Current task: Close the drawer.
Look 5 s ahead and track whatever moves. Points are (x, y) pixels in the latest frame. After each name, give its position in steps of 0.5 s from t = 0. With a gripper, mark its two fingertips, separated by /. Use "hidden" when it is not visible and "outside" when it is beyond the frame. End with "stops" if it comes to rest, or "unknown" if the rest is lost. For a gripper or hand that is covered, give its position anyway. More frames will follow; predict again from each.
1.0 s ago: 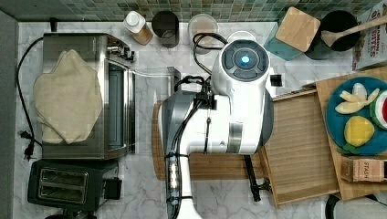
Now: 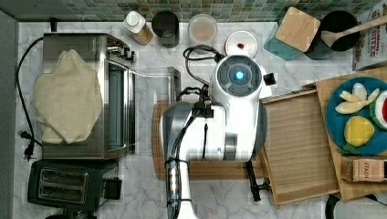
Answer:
wooden drawer with black handle: (295, 148) (295, 148) (295, 148) (295, 148) (295, 148) (296, 147) (302, 146) (317, 142) (345, 134) stops
gripper: (225, 106)/(220, 103) (223, 125)/(218, 123) (224, 134)/(219, 135) (226, 143)/(221, 144) (235, 148)/(230, 149) (246, 153)/(242, 154) (248, 152)/(244, 154) (270, 147)/(266, 149) (304, 142)/(299, 143) (308, 140)/(303, 141) (308, 140)/(303, 141)

